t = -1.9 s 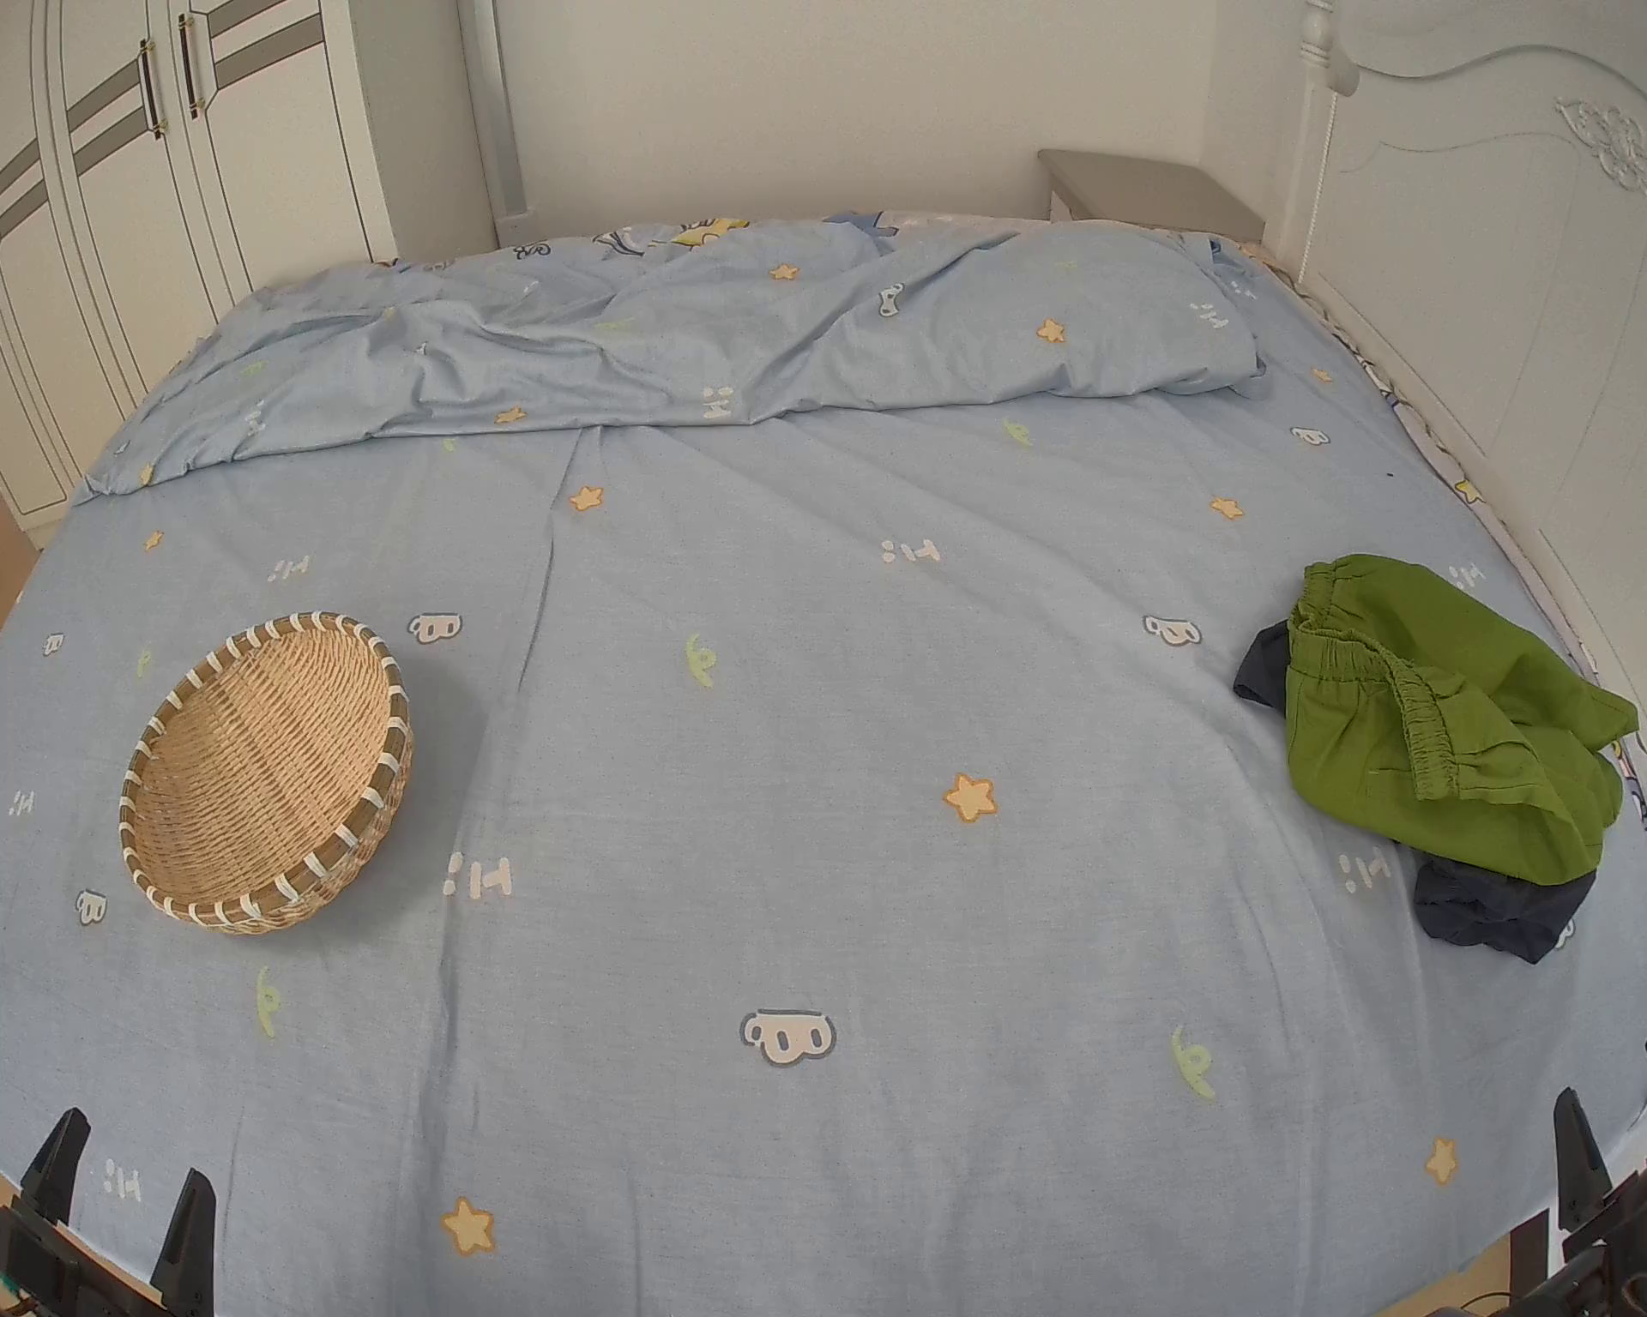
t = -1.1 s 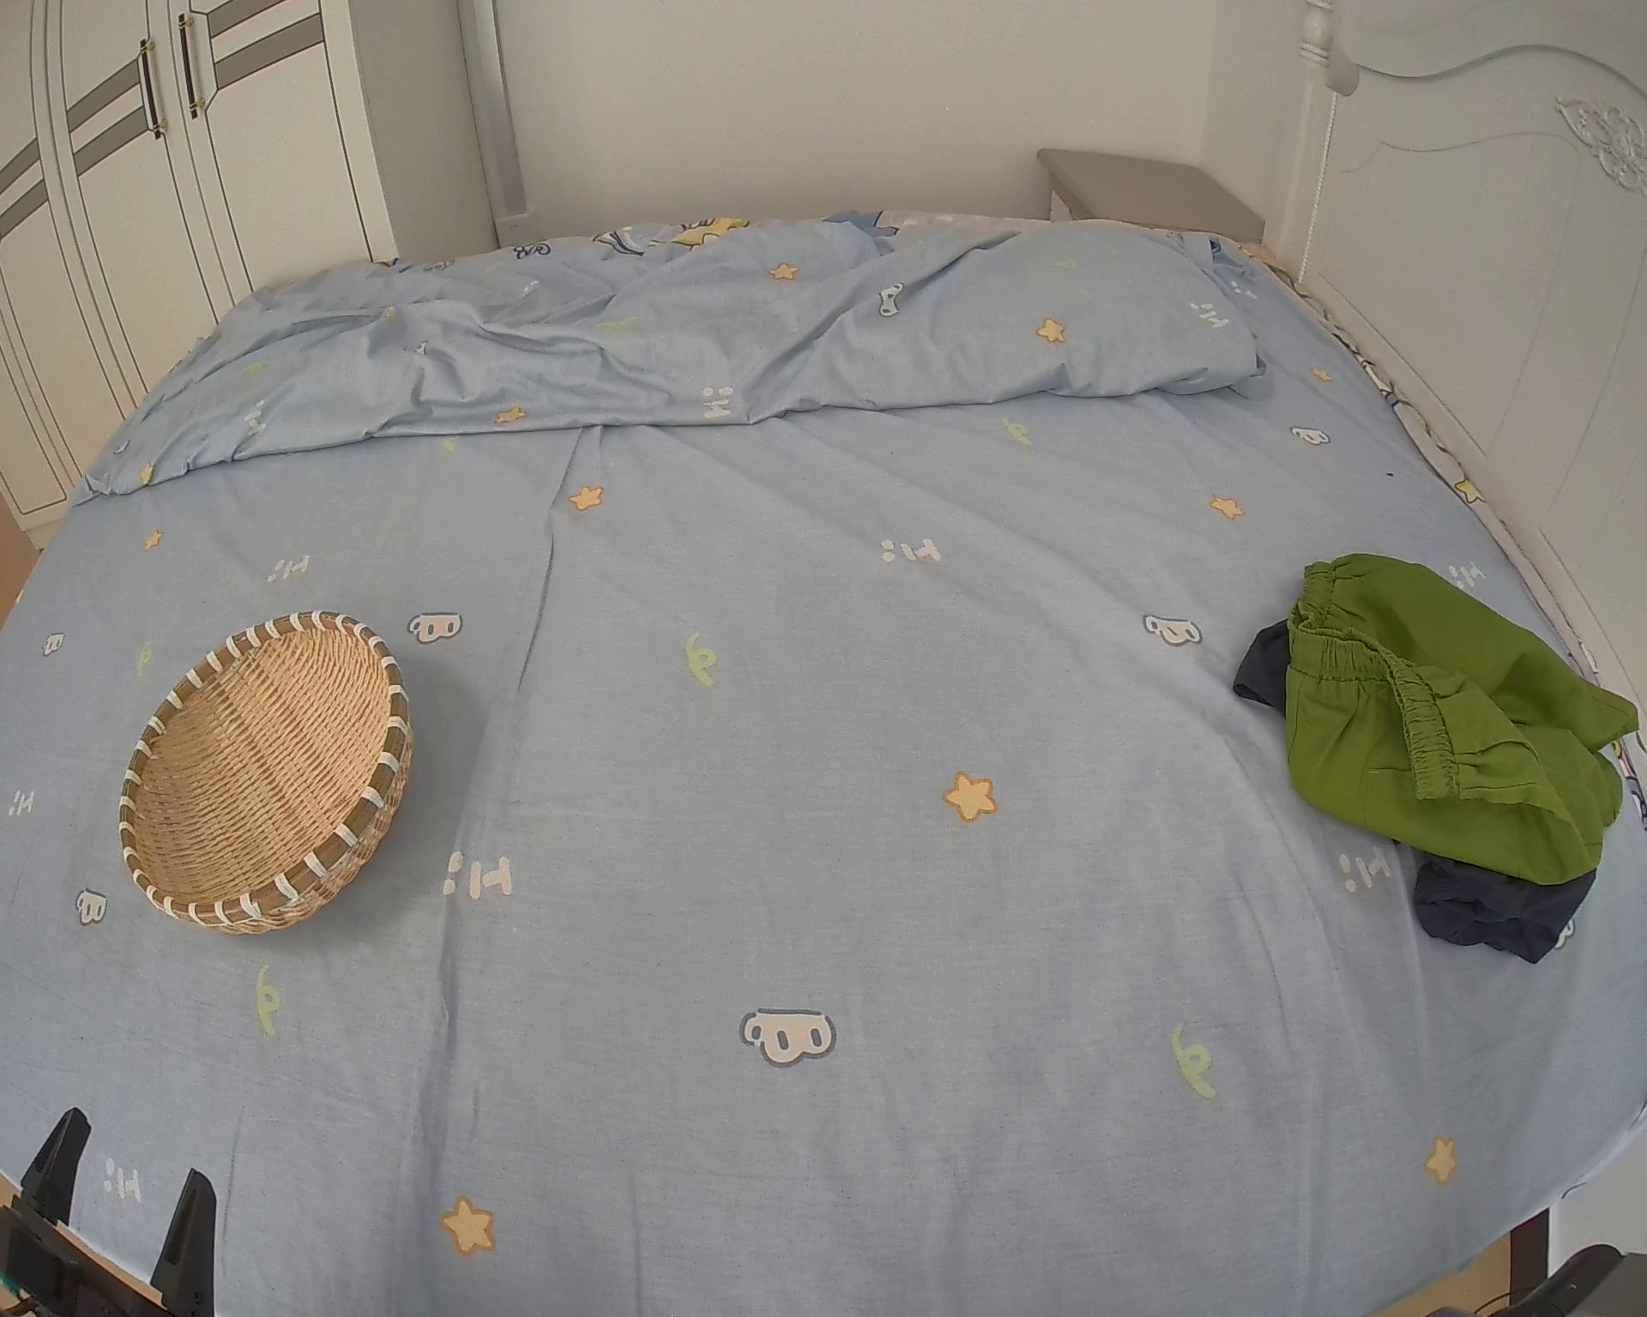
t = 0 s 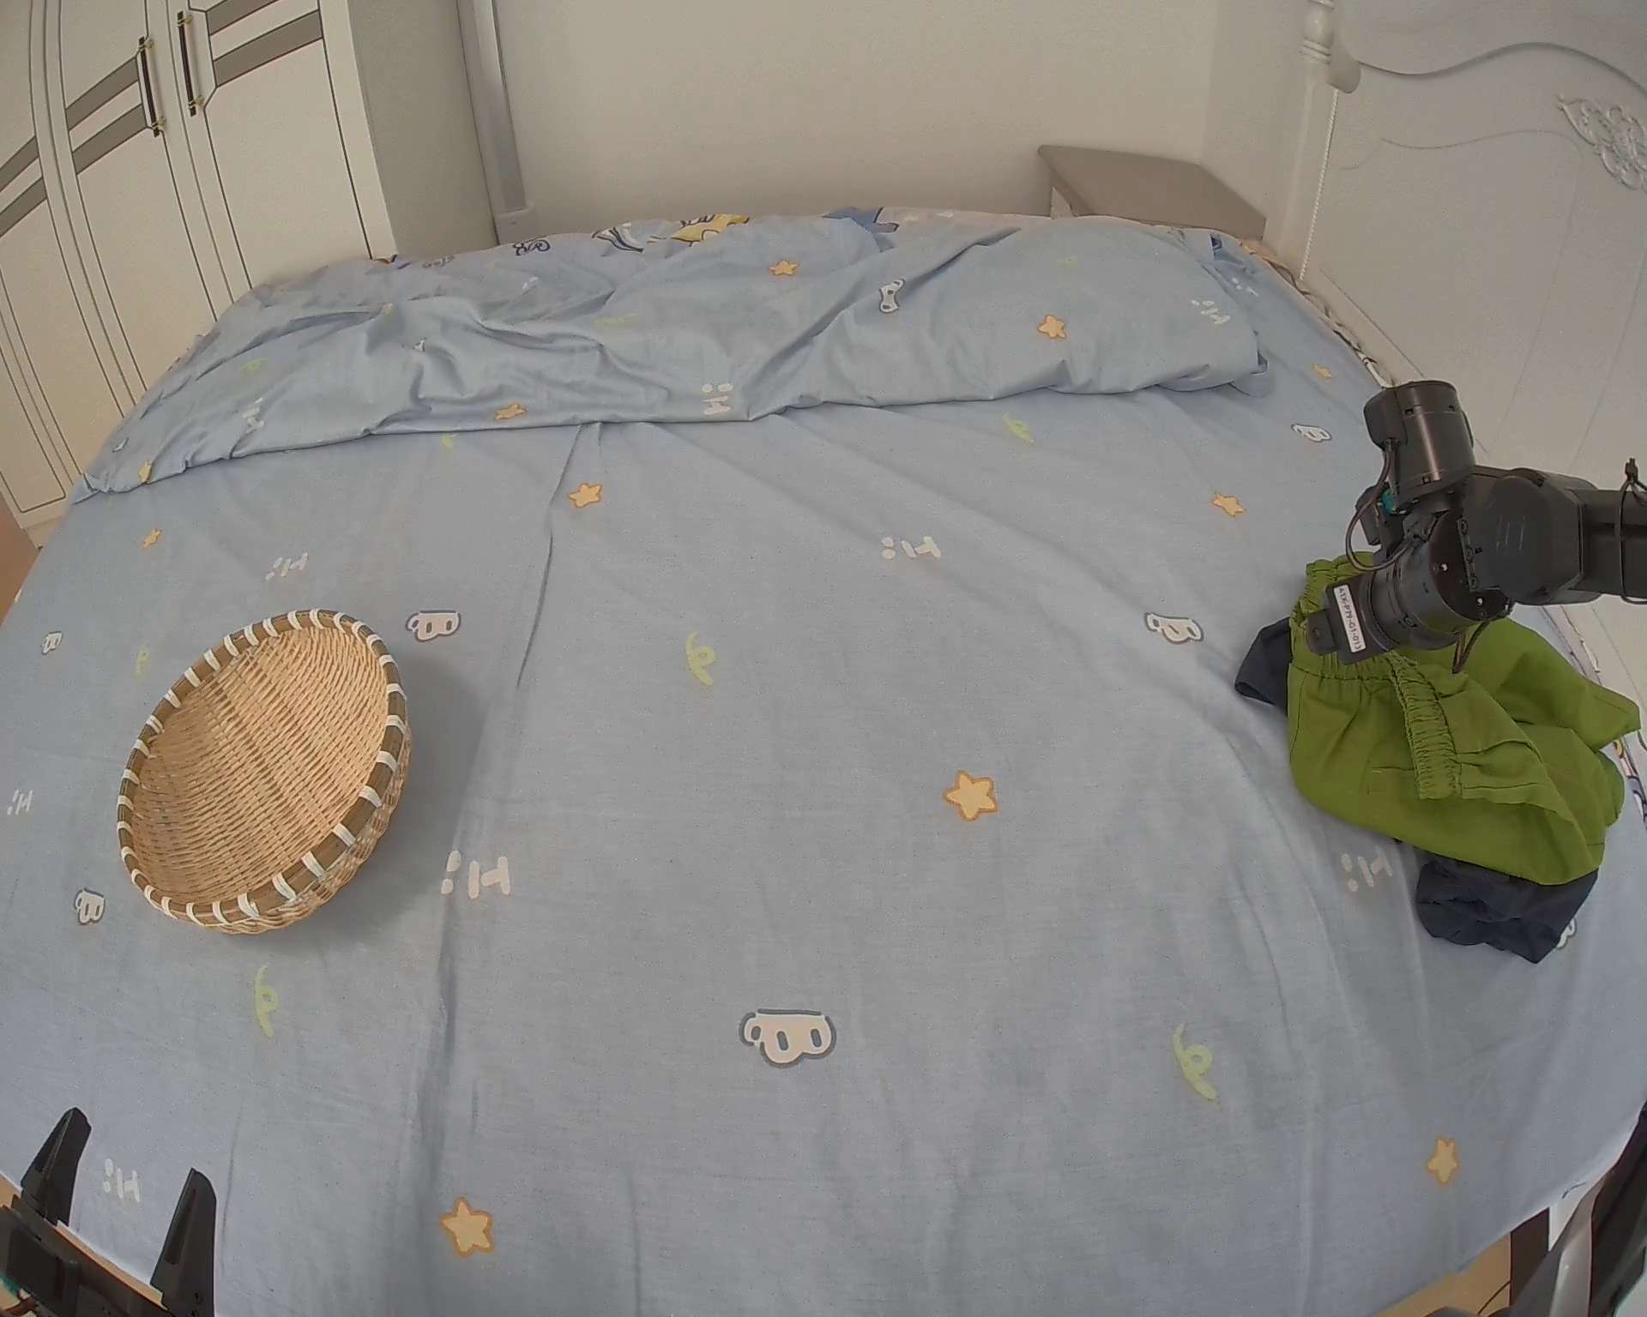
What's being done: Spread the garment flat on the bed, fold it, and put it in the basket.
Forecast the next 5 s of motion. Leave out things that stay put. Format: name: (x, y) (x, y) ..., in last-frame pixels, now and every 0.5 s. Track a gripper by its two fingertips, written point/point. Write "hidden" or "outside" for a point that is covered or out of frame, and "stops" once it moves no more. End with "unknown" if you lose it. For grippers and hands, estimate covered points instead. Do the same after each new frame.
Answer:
green shorts: (1446, 723) (1446, 723) (1450, 723) (1466, 704) (1453, 718) (1427, 721) (1382, 648) (1350, 652) (1230, 706) (1022, 798) (1012, 864)
robot's right gripper: (1308, 644)/(1411, 603) (1311, 684)/(1412, 639) (1373, 671)/(1384, 666) (1404, 618)/(1415, 615) (1425, 529)/(1437, 535) (1385, 773)/(1400, 773) (1295, 525)/(1309, 530) (1217, 413)/(1232, 423) (1042, 372)/(1056, 392) (697, 685)/(727, 691) (600, 946)/(770, 918)

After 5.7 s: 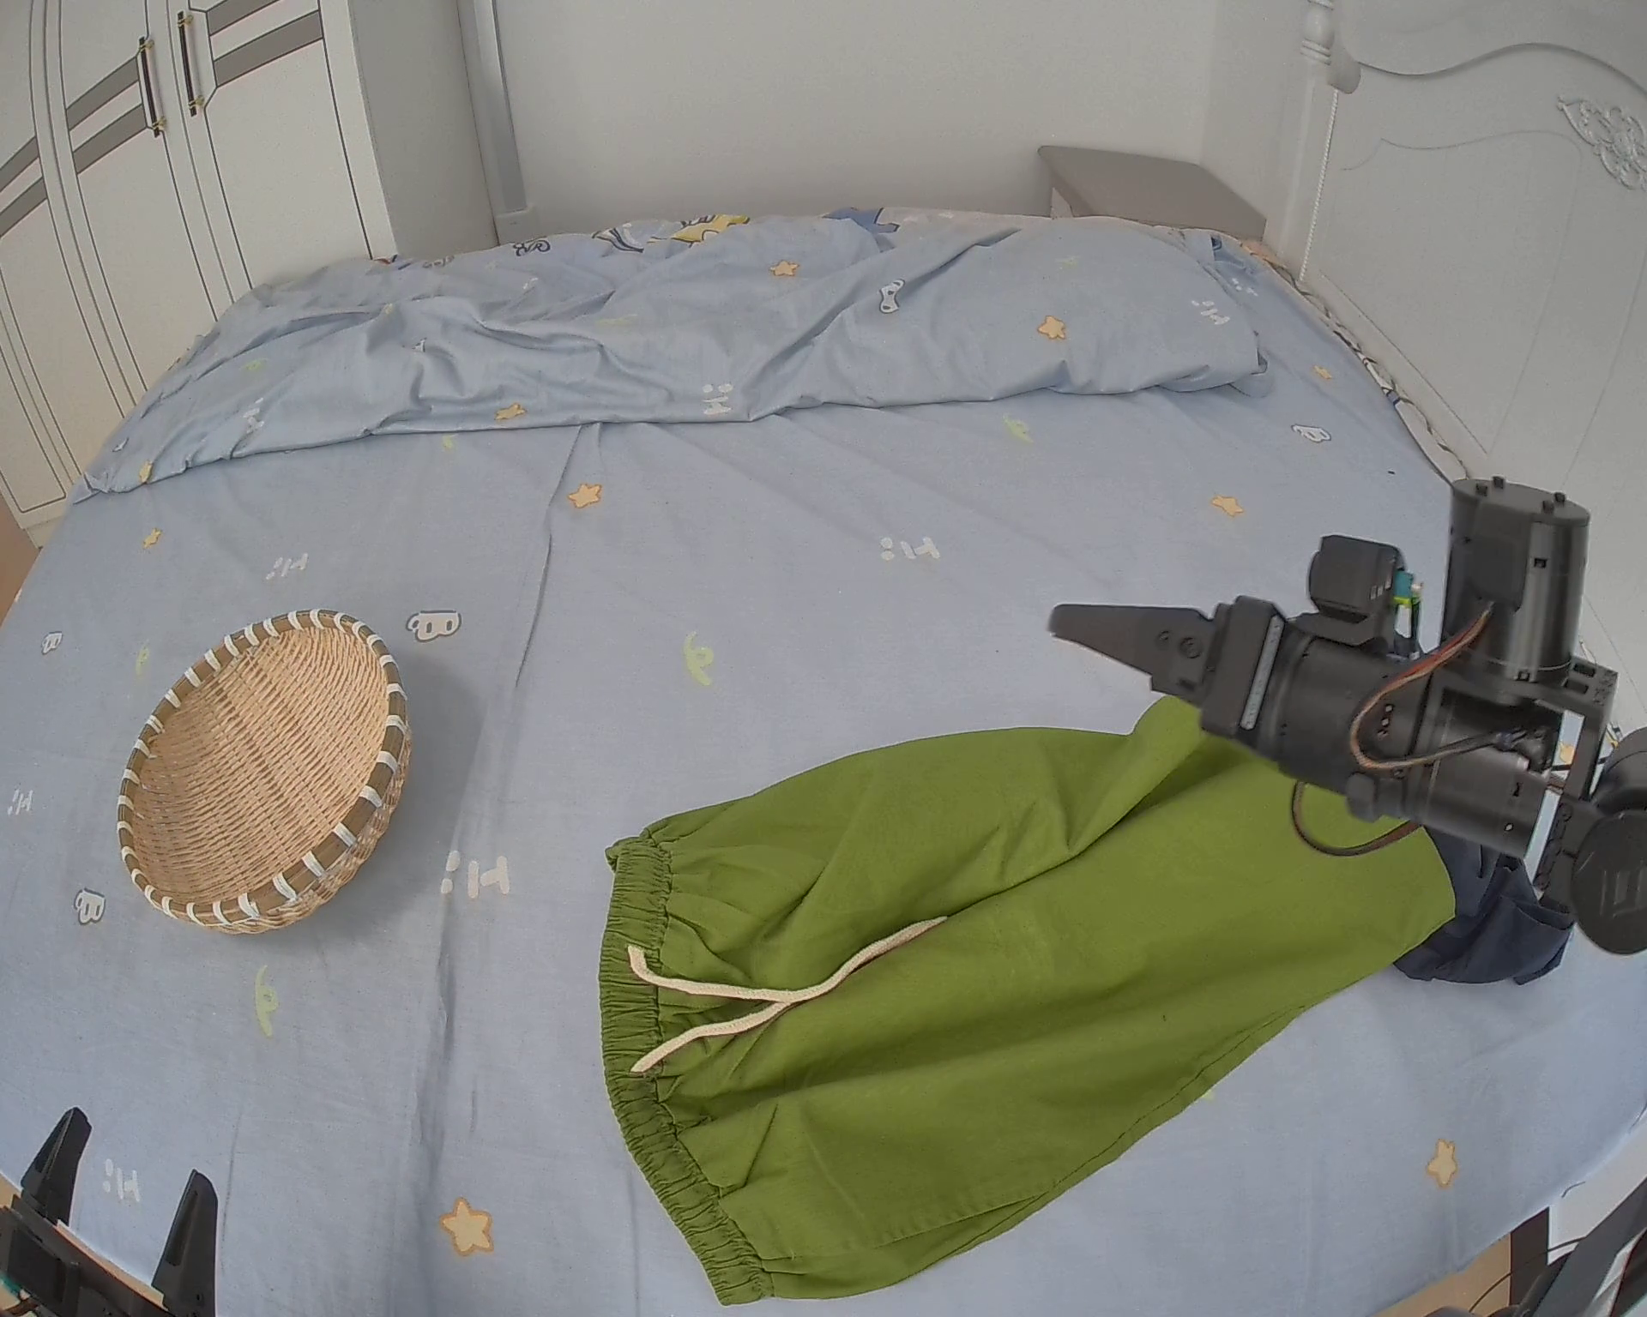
green shorts: (998, 957) (998, 957) (998, 957) (998, 957) (998, 958) (996, 962) (996, 962) (996, 962) (965, 959) (870, 983) (863, 983)
robot's left gripper: (75, 1104)/(191, 1169) (76, 1105)/(191, 1168) (20, 1006)/(55, 1071) (319, 965)/(393, 987) (596, 1099)/(708, 1115) (658, 1250)/(776, 1273) (689, 1203)/(802, 1214) (720, 1199)/(758, 1203) (641, 1153)/(650, 1151) (474, 1124)/(482, 1121) (462, 1112)/(469, 1109)
robot's right gripper: (1048, 624)/(1146, 674) (1163, 629)/(1244, 696) (1176, 658)/(1259, 715) (1155, 796)/(1246, 815) (1145, 890)/(1239, 881) (1143, 923)/(1238, 904) (1157, 908)/(1251, 895) (1160, 911)/(1254, 898) (1170, 910)/(1263, 898) (1217, 980)/(1305, 967) (1251, 1085)/(1329, 1072)

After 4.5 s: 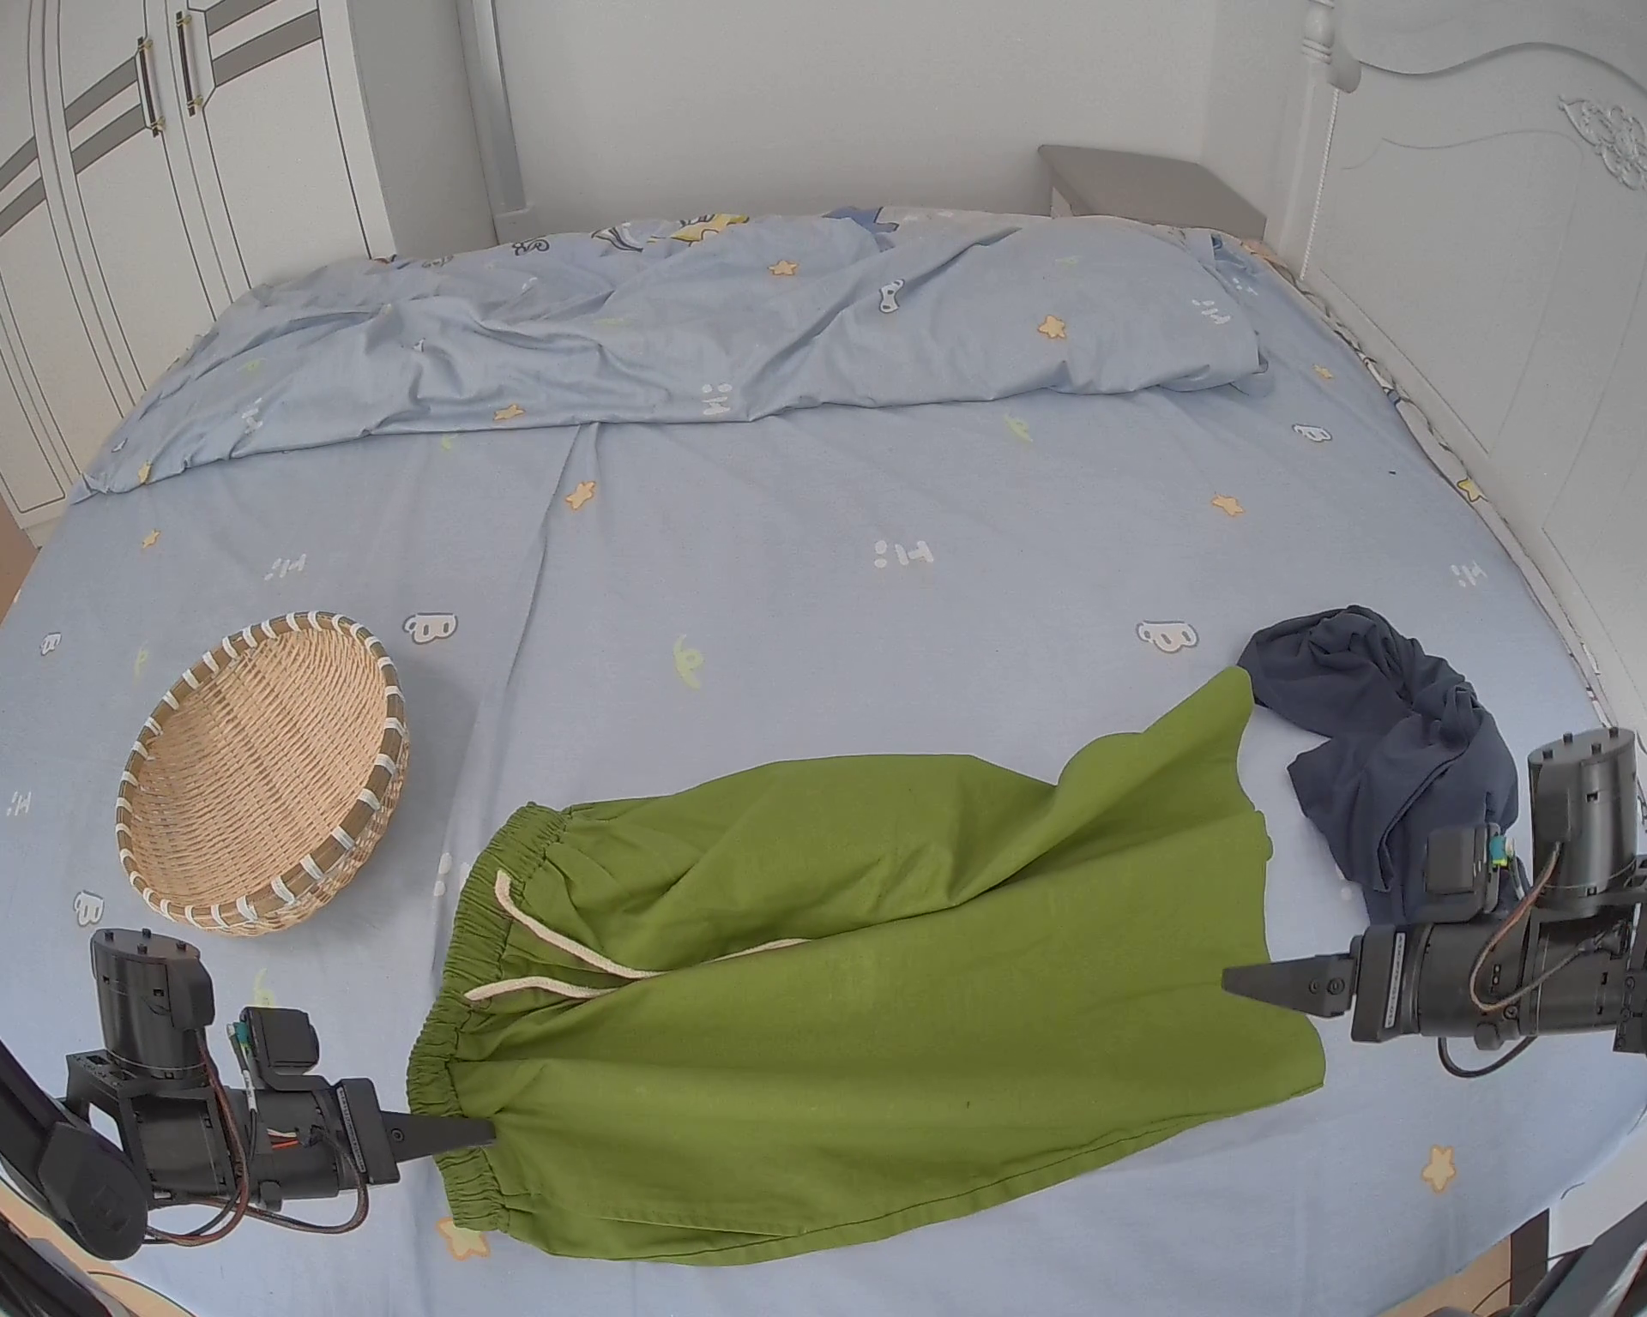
green shorts: (870, 983) (863, 983) (862, 983) (862, 983) (862, 983) (862, 983) (869, 1004) (872, 1037) stops
robot's left gripper: (474, 1124)/(482, 1121) (462, 1112)/(469, 1109) (462, 1113)/(469, 1110) (462, 1113)/(469, 1111) (461, 1112)/(468, 1110) (463, 1115)/(470, 1112) (474, 1172)/(482, 1171) (455, 1208)/(464, 1207) (448, 1196)/(456, 1196) (448, 1206)/(457, 1206) (431, 1213)/(491, 1214)
robot's right gripper: (1217, 980)/(1305, 967) (1251, 1085)/(1329, 1072) (1244, 1093)/(1310, 1096) (1247, 1087)/(1297, 1102) (1232, 1086)/(1274, 1104) (1268, 1078)/(1271, 1081) (1280, 1121)/(1284, 1122) (1299, 1187)/(1302, 1186) (1305, 1246)/(1310, 1245) (1306, 1254)/(1311, 1253) (1288, 1252)/(1329, 1244)

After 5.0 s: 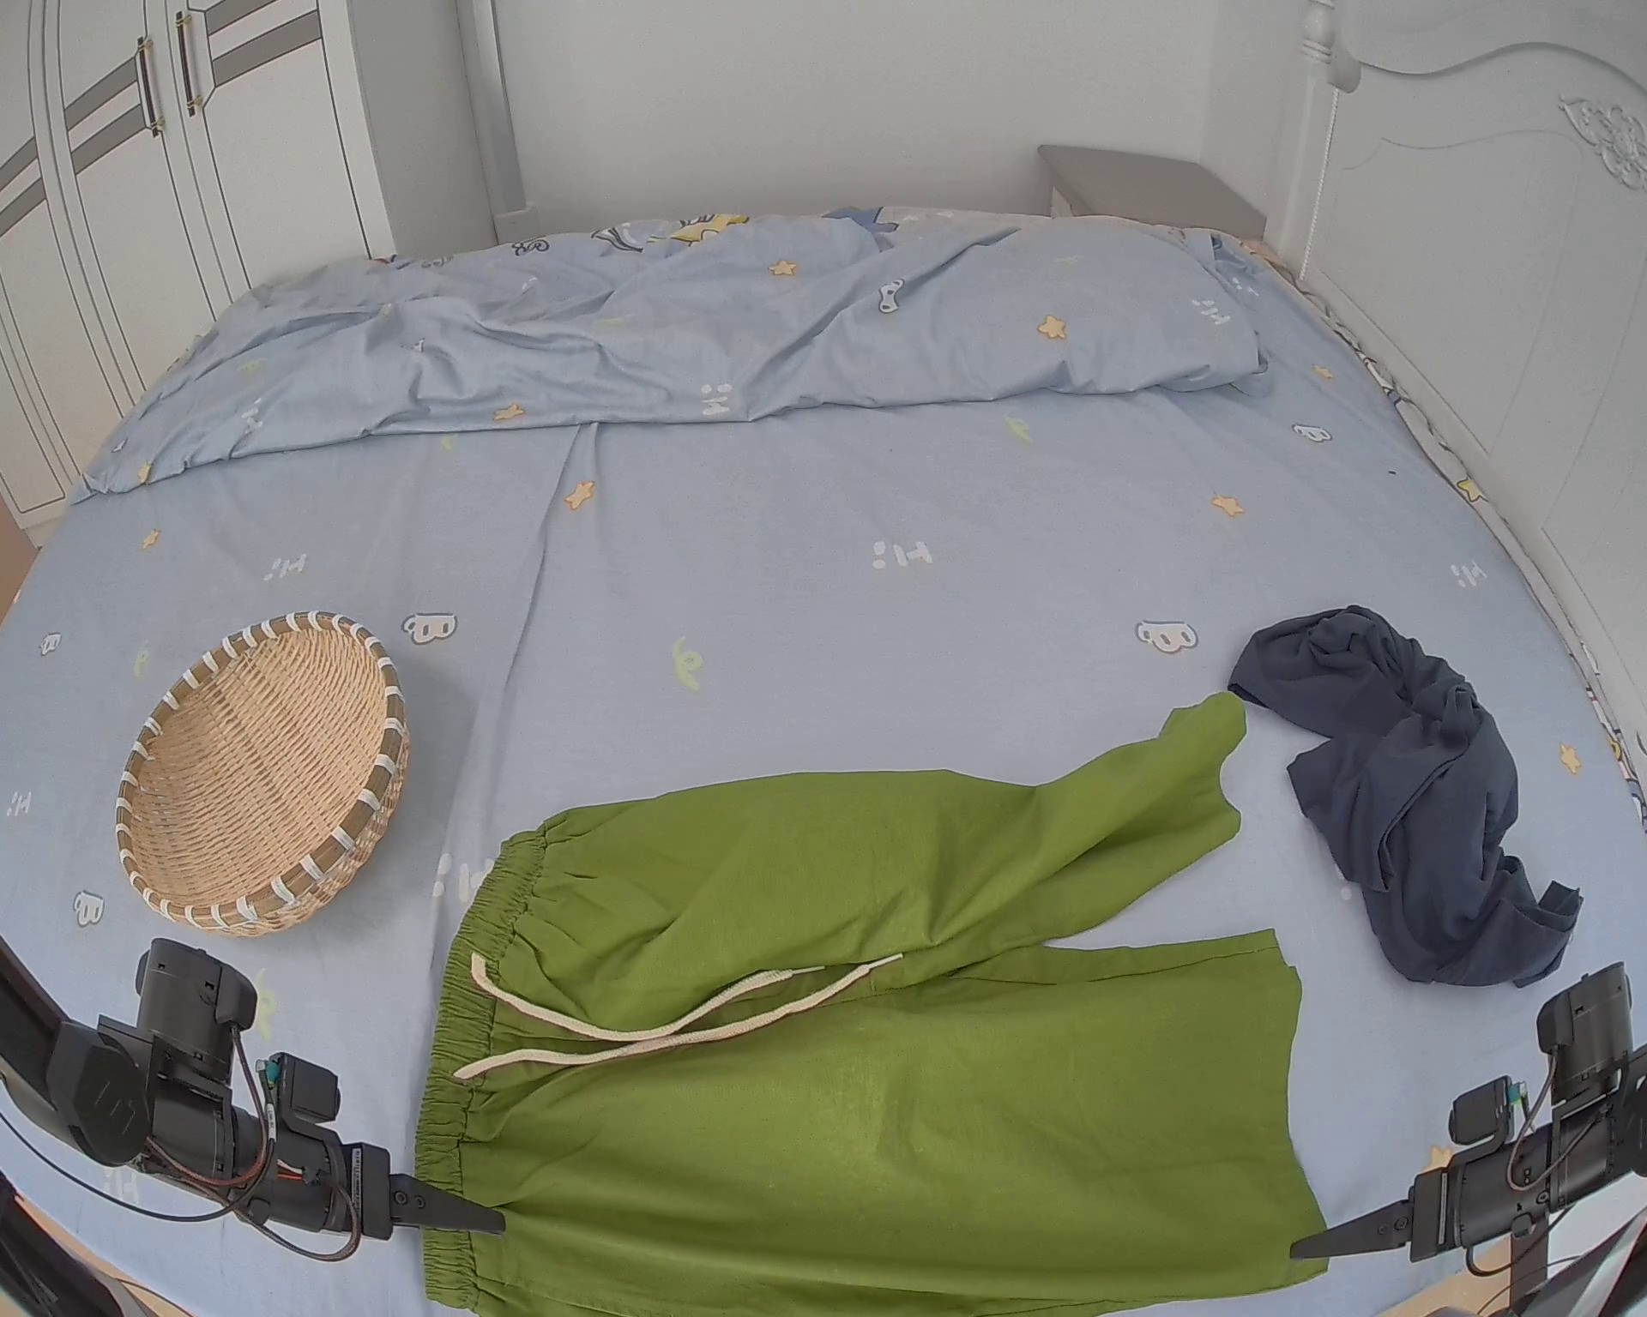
green shorts: (867, 1044) (867, 1044) (867, 1044) (867, 1044) (867, 1044) (867, 1042) (867, 1029) (866, 1008) (865, 990) stops
robot's left gripper: (431, 1213)/(491, 1214) (392, 1178)/(467, 1163) (359, 973)/(416, 916) (418, 816)/(479, 733) (506, 858)/(577, 776) (562, 870)/(590, 842) (563, 816)/(571, 809) (539, 769)/(546, 762) stops
robot's right gripper: (1288, 1252)/(1329, 1244) (1304, 1193)/(1359, 1176) (1369, 939)/(1417, 917) (1349, 723)/(1398, 716) (1277, 689)/(1334, 679) (1266, 703)/(1325, 693) (1264, 704)/(1323, 695) (1263, 697)/(1322, 691) (1236, 612)/(1298, 612) (1181, 620)/(1242, 635) (1158, 672)/(1207, 691)

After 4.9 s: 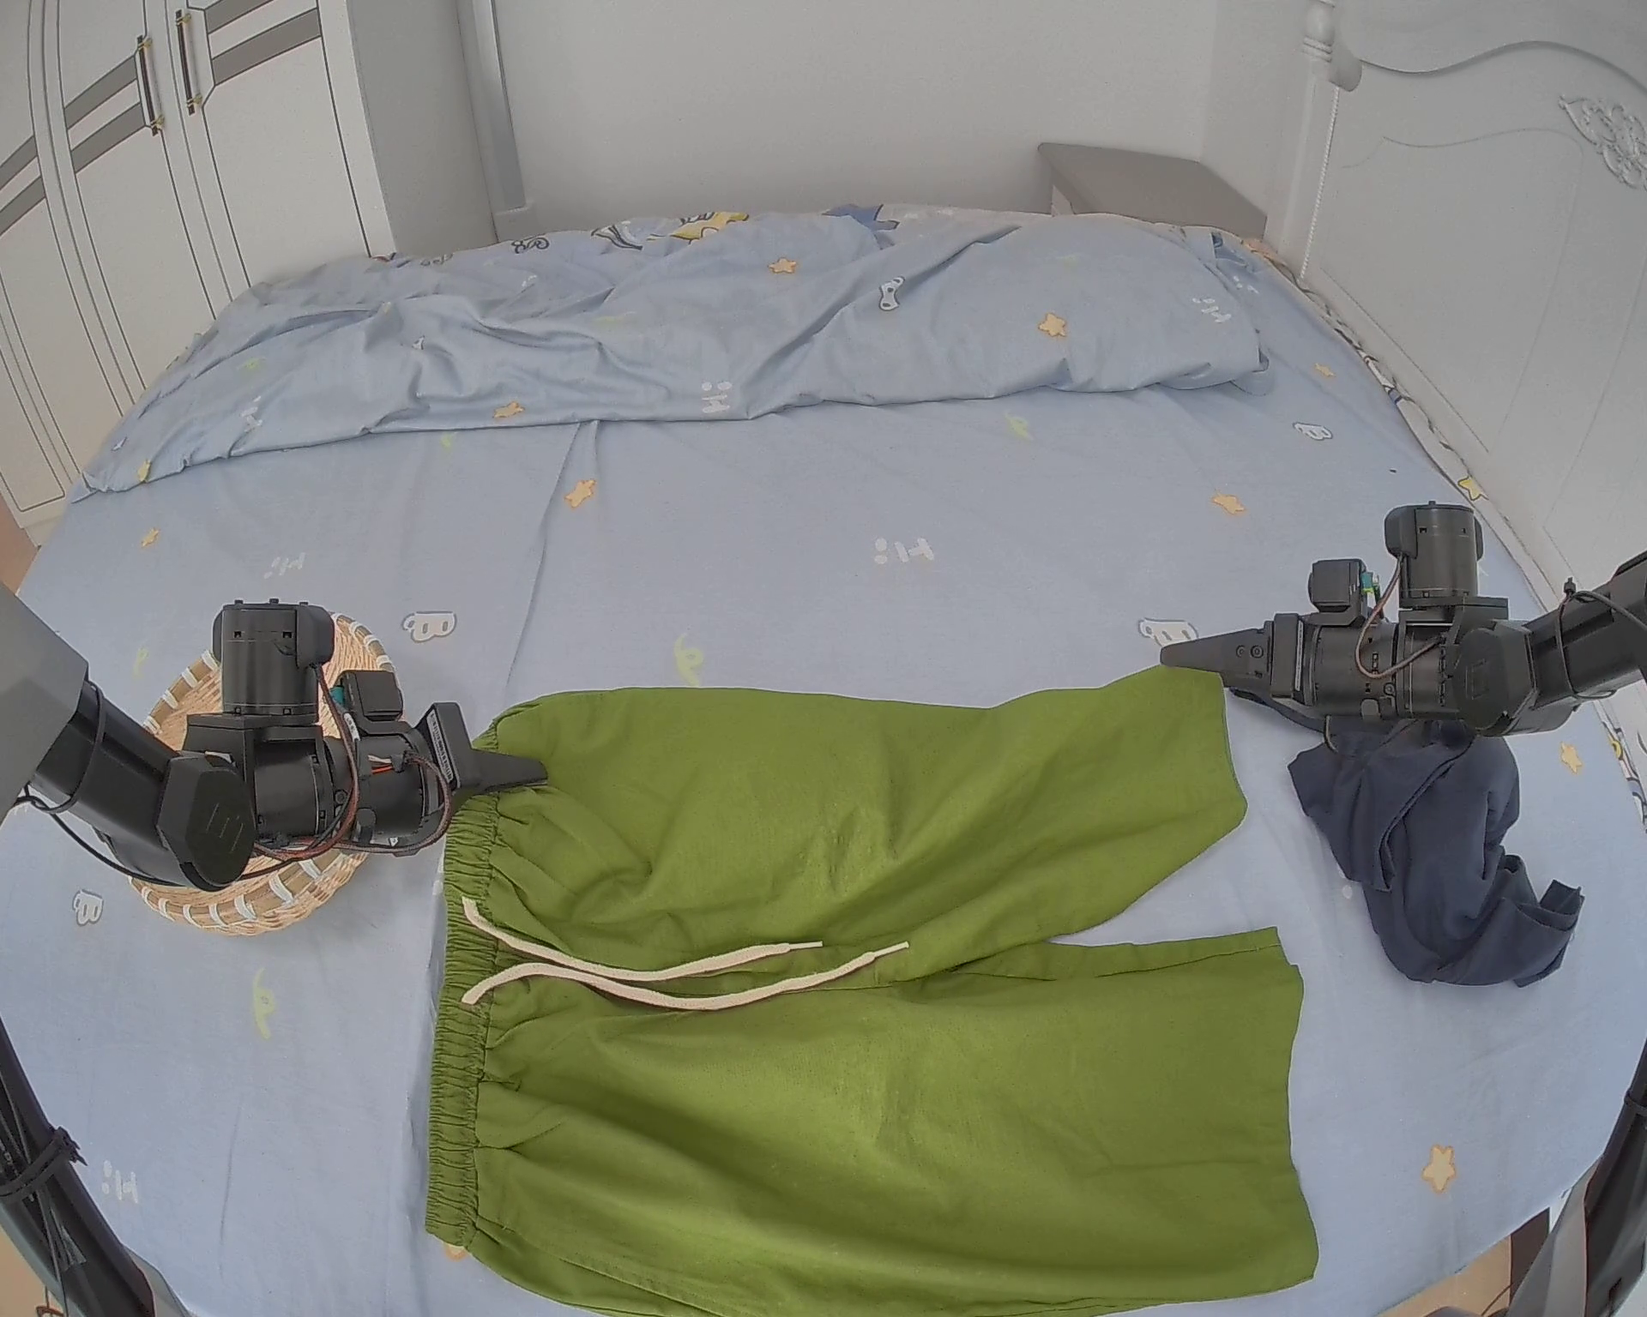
green shorts: (865, 990) (865, 990) (865, 996) (857, 1021) stops
robot's right gripper: (1158, 661)/(1209, 681) (1177, 700)/(1192, 707) (1209, 742)/(1212, 743) (1234, 895)/(1236, 896) (1219, 953)/(1231, 957) (1261, 809)/(1302, 828) (1207, 710)/(1252, 738) (1176, 763)/(1222, 787) (1155, 803)/(1202, 820) (1157, 812)/(1176, 818) (1188, 770)/(1191, 771)

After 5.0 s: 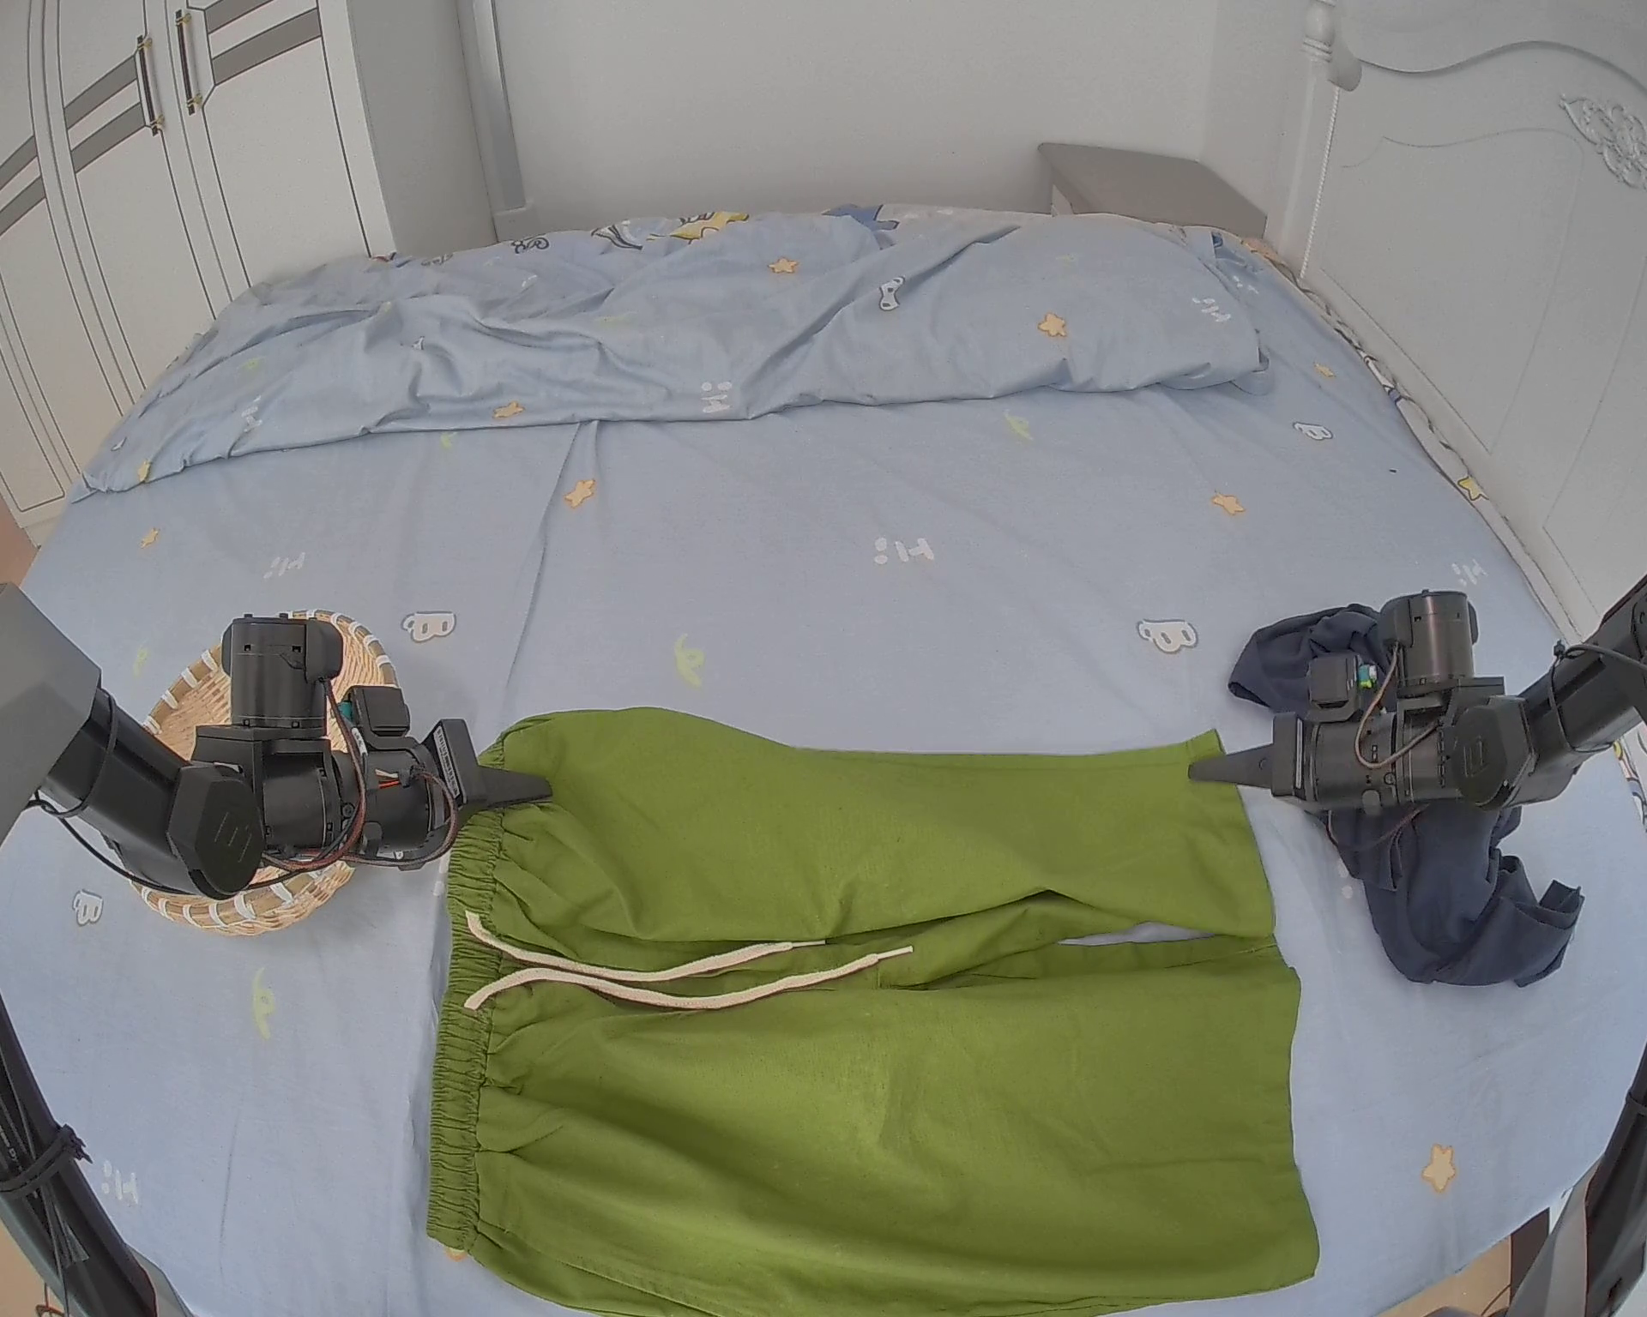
green shorts: (862, 1016) (880, 965) (880, 943) (879, 931) (873, 933) (867, 944) stops
robot's left gripper: (531, 788)/(538, 782) (524, 774)/(531, 767) (517, 748)/(524, 742) (516, 743)/(523, 737) (514, 727)/(521, 721) (511, 734)/(532, 716) (502, 743)/(570, 689) (476, 720)/(551, 666) (437, 708)/(518, 651) (482, 766)/(573, 717) (485, 768)/(578, 721)
robot's right gripper: (1188, 770)/(1191, 771) (1200, 606)/(1203, 608) (1168, 541)/(1172, 543) (1145, 534)/(1149, 536) (1134, 548)/(1138, 550) (1126, 571)/(1131, 574) (1096, 562)/(1156, 594) (1156, 582)/(1218, 622) (1207, 778)/(1269, 813) (1218, 937)/(1277, 951) (1202, 926)/(1262, 935)

